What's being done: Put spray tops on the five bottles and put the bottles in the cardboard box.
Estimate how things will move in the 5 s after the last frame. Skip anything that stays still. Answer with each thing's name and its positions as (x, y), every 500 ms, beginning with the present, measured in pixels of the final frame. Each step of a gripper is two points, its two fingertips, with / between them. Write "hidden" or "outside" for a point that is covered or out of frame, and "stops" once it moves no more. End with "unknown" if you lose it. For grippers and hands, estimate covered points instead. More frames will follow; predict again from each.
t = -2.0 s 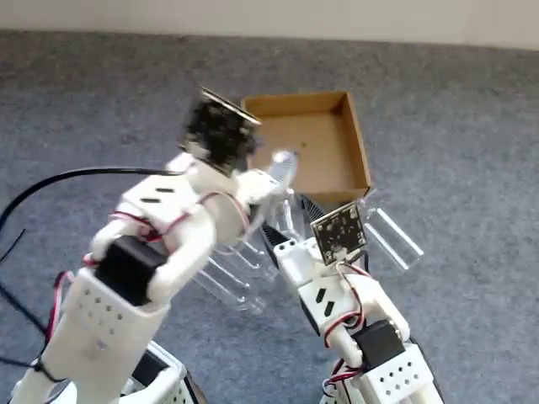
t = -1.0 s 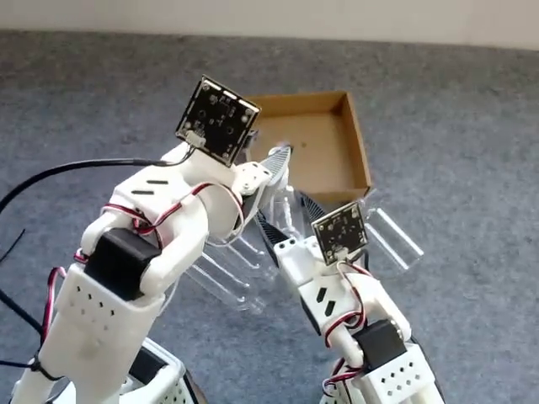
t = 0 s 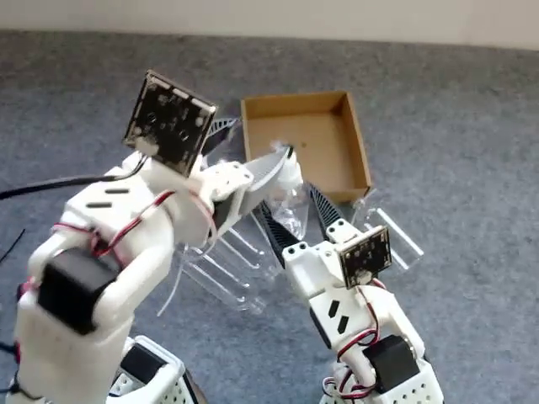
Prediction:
clear plastic bottle: (289, 210) (284, 182) (268, 176) (245, 185) (230, 189) (225, 184) (223, 177) (219, 172) (215, 167) (201, 153) (192, 145)
white spray top with tube: (289, 181) (282, 142) (266, 135) (244, 149) (228, 156) (222, 151) (220, 143) (217, 138) (221, 137) (246, 131) (267, 126)
white spray top with tube: hidden (196, 179) (196, 179) (196, 179) (196, 179) (195, 179) (195, 179) (195, 179) hidden hidden (175, 121)
left gripper: (291, 147)/(239, 120) (262, 194)/(212, 171) (249, 213)/(202, 194) (246, 214)/(204, 196) (243, 214)/(203, 198) (240, 211)/(198, 197) (233, 207)/(194, 195) (228, 203)/(197, 194) (223, 196)/(196, 189) (225, 193)/(185, 185) (212, 187)/(161, 180)
right gripper: (260, 200)/(308, 183) (260, 173)/(303, 157) (245, 170)/(288, 152) (222, 184)/(264, 162) (206, 190)/(248, 165) (202, 184)/(243, 156) (198, 173)/(242, 148) (198, 168)/(249, 141) (202, 159)/(259, 131) (225, 156)/(277, 136) (254, 159)/(301, 145)

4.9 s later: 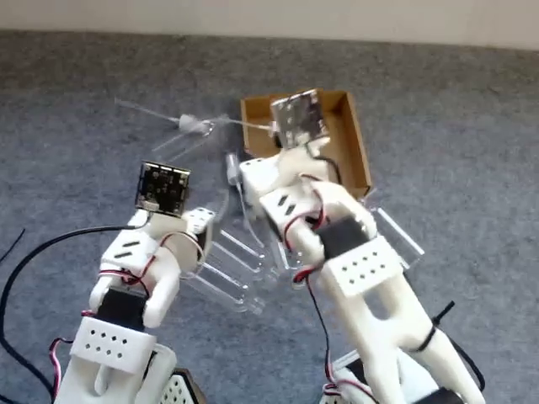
clear plastic bottle: (190, 141) (200, 160) (200, 160) (201, 163) (186, 178) (160, 193) (158, 196) (157, 194) hidden hidden (157, 194)
white spray top with tube: (266, 127) (269, 124) (269, 124) (243, 112) (232, 96) stops
clear plastic bottle: (388, 234) hidden hidden hidden hidden hidden (388, 234) (388, 234) (386, 235) (385, 237) (407, 232)
left gripper: (227, 190)/(175, 182) (151, 173)/(105, 172) (195, 155)/(160, 143) (203, 165)/(174, 157) (201, 189)/(168, 169) (183, 183)/(143, 160) (176, 191)/(135, 166) (213, 195)/(173, 170) (246, 201)/(209, 176) (261, 209)/(224, 185) (301, 236)/(266, 210)
right gripper: (243, 154)/(291, 140) (296, 180)/(341, 168) (312, 192)/(354, 178) (318, 191)/(360, 178) (327, 200)/(371, 187) (338, 218)/(380, 202) (377, 216)/(416, 197) (377, 238)/(412, 216) (374, 239)/(406, 218) (371, 240)/(397, 220) (391, 239)/(418, 219)

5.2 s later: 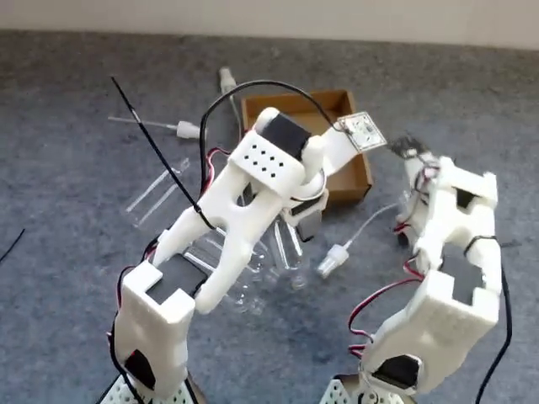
clear plastic bottle: (426, 229) (440, 231) (450, 235) (450, 235) (450, 235) (439, 231) (439, 231) (435, 235) (431, 238) stops
left gripper: (305, 241)/(271, 215) (337, 265)/(305, 242) (328, 274)/(314, 256) (318, 255)/(305, 239) (195, 177)/(179, 170) (88, 241)/(72, 244) (116, 263)/(101, 266) (108, 265)/(93, 264) (99, 268)/(85, 262) (94, 273)/(80, 265) (92, 279)/(78, 270)
right gripper: (406, 241)/(435, 219) (419, 248)/(449, 223) (426, 252)/(457, 228) (426, 252)/(457, 228) (426, 252)/(457, 228) (418, 249)/(449, 224) (418, 249)/(449, 224) (415, 252)/(445, 227) (411, 255)/(442, 229) stops

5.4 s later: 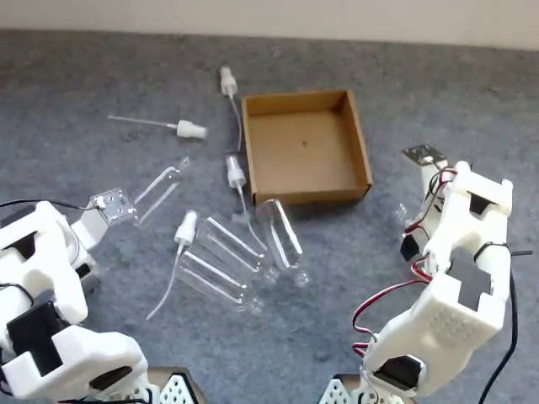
clear plastic bottle: (426, 239) (440, 234) hidden hidden hidden hidden (378, 179) (313, 205) (299, 223) stops
white spray top with tube: hidden hidden (153, 249) (170, 258) (166, 239) (162, 221) (157, 194) (198, 125) (267, 95) (292, 118) (293, 157)
left gripper: (89, 284)/(76, 274) (79, 263)/(64, 254) (166, 241)/(148, 237) (184, 243)/(166, 237) (185, 217)/(166, 212) (187, 191)/(167, 187) (185, 158)/(163, 154) (221, 92)/(193, 86) (291, 66)/(259, 57) (313, 86)/(280, 74) (305, 116)/(272, 104)
right gripper: (408, 256)/(438, 231) (415, 251)/(448, 226) (432, 237)/(463, 218) (430, 233)/(461, 214) (412, 206)/(446, 192) (394, 178)/(430, 169) (357, 163)/(396, 155) (289, 195)/(328, 180) (271, 206)/(309, 190) stops

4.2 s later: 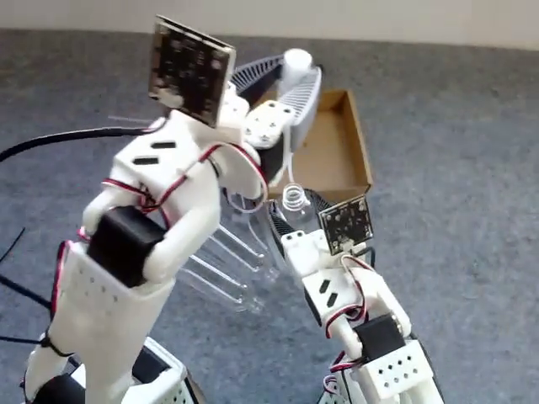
clear plastic bottle: (300, 224) (300, 225) (300, 225) (301, 226) (302, 226) (306, 224) (292, 207) (266, 181) (251, 167) (246, 167) (241, 172)
white spray top with tube: (292, 94) (293, 134) (293, 173) (294, 197) (297, 200) (302, 199) (286, 177) (257, 145) (240, 128) (237, 126) (238, 135)
left gripper: (318, 67)/(286, 56) (310, 98)/(277, 86) (302, 128)/(269, 116) (288, 148)/(257, 136) (290, 160)/(258, 147) (265, 151)/(230, 141) (245, 159)/(205, 147) (245, 187)/(201, 173) (239, 199)/(190, 183) (247, 209)/(203, 187) (243, 207)/(199, 184)
right gripper: (269, 205)/(307, 189) (270, 206)/(307, 189) (270, 208)/(307, 189) (271, 209)/(307, 189) (273, 212)/(309, 190) (278, 212)/(315, 189) (265, 194)/(303, 174) (237, 167)/(277, 151) (221, 151)/(262, 139) (215, 150)/(257, 137) (210, 150)/(255, 135)

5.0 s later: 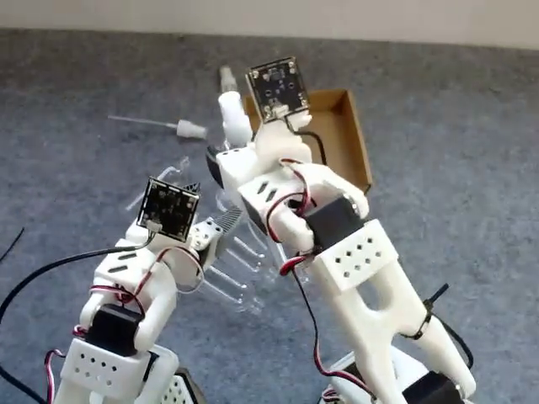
clear plastic bottle: (241, 172) (257, 140) (273, 109) hidden hidden hidden hidden hidden hidden (275, 104) (275, 104)
white spray top with tube: (238, 135) (254, 108) (270, 82) (274, 78) (275, 80) hidden hidden hidden hidden (277, 81) (277, 81)
clear plastic bottle: (283, 242) (283, 242) (283, 242) (283, 242) (283, 242) (283, 242) (283, 242) (283, 242) (283, 242) (289, 243) (318, 251)
left gripper: (243, 207)/(199, 184) (225, 194)/(177, 179) (206, 181)/(156, 174) (202, 178)/(152, 173) (202, 178)/(152, 173) (202, 178)/(152, 173) (203, 180)/(153, 174) stops
right gripper: (210, 150)/(255, 135) (230, 120)/(271, 109) (251, 91)/(287, 84) (254, 88)/(292, 80) (252, 91)/(296, 81) (248, 84)/(295, 73) (251, 107)/(296, 95) (256, 138)/(297, 126) (259, 203)/(297, 186) (267, 251)/(302, 230) (308, 266)/(336, 242)

